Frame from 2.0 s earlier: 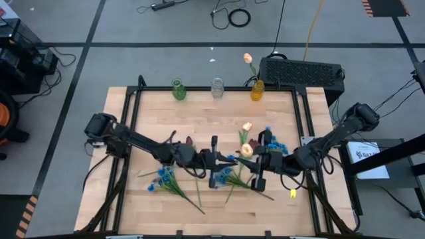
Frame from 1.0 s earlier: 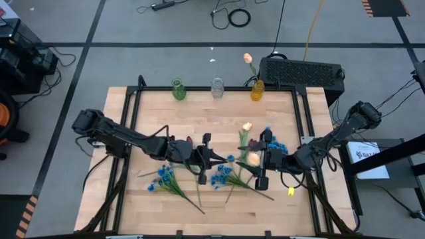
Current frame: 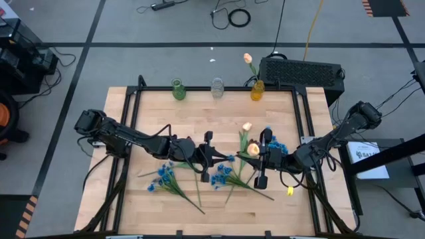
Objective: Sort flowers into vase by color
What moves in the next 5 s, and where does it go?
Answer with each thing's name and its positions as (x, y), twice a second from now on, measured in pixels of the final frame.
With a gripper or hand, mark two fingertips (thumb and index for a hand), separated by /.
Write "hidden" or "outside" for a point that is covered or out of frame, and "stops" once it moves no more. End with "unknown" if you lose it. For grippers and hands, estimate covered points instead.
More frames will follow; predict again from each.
peach tulip: (248, 153) (258, 139) (287, 94) (287, 79) (274, 69) (272, 66) (272, 65) (271, 65) (267, 67) (264, 71) (267, 74)
hand on the right: outside outside outside outside outside outside outside (297, 238)/(298, 234) (294, 237)/(295, 232) (290, 235)/(292, 229) outside
robot's left gripper: (229, 158)/(229, 159) (217, 146)/(218, 158) (204, 146)/(206, 158) (206, 145)/(207, 158) (207, 140)/(209, 152) (208, 136)/(209, 148) stops
robot's right gripper: (237, 154)/(237, 153) (244, 141)/(244, 141) (281, 89)/(281, 89) (281, 79)/(281, 79) (269, 69)/(270, 68) (268, 65)/(268, 64) (268, 65)/(268, 65) (268, 67)/(268, 67) (265, 70)/(265, 70) (261, 74)/(261, 73) (262, 74)/(268, 71)

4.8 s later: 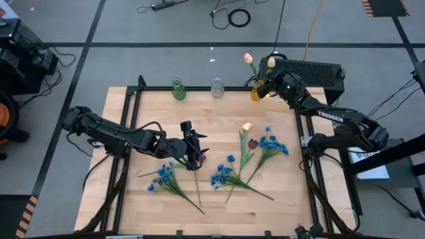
robot's left gripper: (207, 136)/(208, 148) (207, 136)/(208, 148) (206, 133)/(208, 145) (206, 134)/(208, 146) (205, 136)/(206, 148) (197, 136)/(199, 147) (188, 144)/(191, 155) (179, 155)/(181, 165) (177, 160)/(179, 170) (176, 162)/(177, 171) (177, 162)/(177, 165)
robot's right gripper: (263, 73)/(266, 72) (270, 73)/(280, 69) (273, 83)/(284, 76) (275, 107)/(282, 98) (262, 125)/(263, 114) (250, 135)/(249, 121) (235, 144)/(234, 129) (234, 141)/(234, 126) stops

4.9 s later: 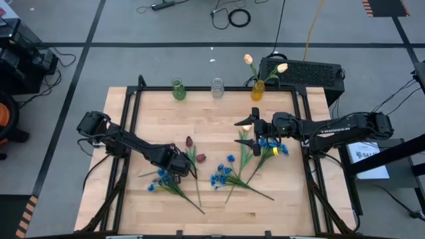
dark red tulip: (179, 165) (181, 163) (187, 161) (205, 150) (207, 135) (224, 131) (201, 95) (185, 66) (167, 53) (155, 53) (151, 54)
hand on the left: outside outside outside outside outside outside outside outside (145, 237)/(141, 234) (141, 232)/(136, 229) (137, 229)/(132, 226)
robot's left gripper: (177, 163)/(177, 166) (177, 163)/(177, 164) (184, 161)/(184, 162) (199, 148)/(199, 149) (202, 133)/(202, 134) (218, 124)/(218, 125) (202, 95)/(202, 96) (185, 64)/(186, 65) (174, 58)/(174, 59) (163, 61)/(163, 61) (156, 60)/(157, 61)

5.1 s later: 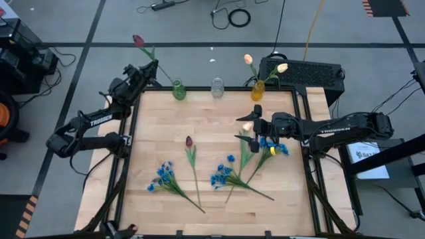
dark red tulip: (150, 54) (157, 56) (196, 55) (200, 57) (203, 60) (205, 64) (208, 69) (210, 74) stops
hand on the left: (137, 228)/(132, 226) (157, 238)/(153, 235) (201, 234)/(198, 222) (204, 230)/(198, 216) (207, 234)/(199, 216) (209, 237)/(200, 217) (208, 237)/(200, 217) (205, 237)/(197, 213) outside outside outside
robot's left gripper: (157, 61)/(158, 61) (168, 61)/(169, 61) (203, 61)/(204, 62) (204, 62)/(204, 62) (207, 66)/(207, 66) (209, 70)/(211, 72) (211, 73)/(212, 74) (207, 68)/(213, 74) (201, 76)/(207, 83) (195, 114)/(199, 123) (194, 139)/(200, 148)
robot's right gripper: (234, 135)/(236, 120) (234, 127)/(236, 113) (233, 125)/(236, 111) (234, 127)/(237, 113) (234, 127)/(237, 113) (234, 127)/(237, 113) (234, 127)/(237, 113) (234, 127)/(237, 113) stops

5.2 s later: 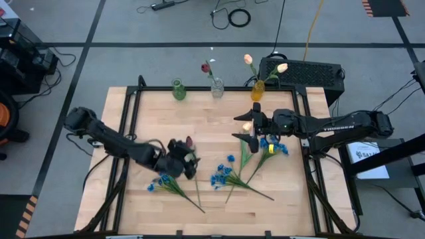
dark red tulip: (193, 163) (193, 163) (193, 163) (195, 162) (195, 161) (196, 162) (195, 161) (199, 161) (201, 156) (200, 138) (207, 128)
blue flower bunch: (171, 185) (171, 185) (171, 185) (171, 185) (171, 185) (169, 185) (169, 185) (167, 185) (164, 185) stops
robot's left gripper: (194, 151)/(200, 159) (191, 166)/(198, 172) (187, 168)/(195, 172) (191, 156)/(198, 161) (192, 148)/(198, 155) (192, 148)/(197, 156) (192, 163)/(199, 169) (193, 164)/(198, 169) (195, 166)/(195, 166) (190, 144)/(190, 144) (202, 136)/(202, 136)
robot's right gripper: (232, 134)/(233, 120) (233, 151)/(234, 135) (234, 151)/(234, 135) (234, 152)/(234, 136) (235, 154)/(235, 138) (235, 154)/(235, 138) (235, 155)/(235, 139) (235, 155)/(235, 139) (235, 155)/(235, 139) (236, 156)/(236, 140) (222, 162)/(222, 146)

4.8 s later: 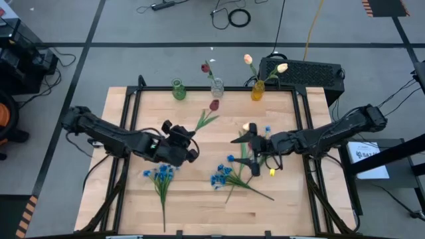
dark red tulip: (203, 123) (213, 137) (222, 151) (231, 162) (233, 161) (235, 158) (248, 147) (260, 115) (250, 84) (242, 70) (237, 68)
robot's left gripper: (195, 132)/(195, 132) (211, 155)/(211, 155) (214, 162)/(214, 162) (221, 163)/(221, 163) (222, 162)/(222, 162) (222, 164)/(222, 164) (205, 146)/(208, 158) (202, 139)/(205, 150) (201, 129)/(205, 139) stops
robot's right gripper: (231, 159)/(231, 143) (217, 164)/(215, 147) (221, 170)/(217, 153) (221, 170)/(219, 159) (221, 169)/(219, 162) (220, 165)/(220, 164) (229, 146)/(229, 146) (245, 112)/(245, 111) (234, 80)/(235, 79) (232, 68)/(232, 68) (228, 69)/(228, 69)

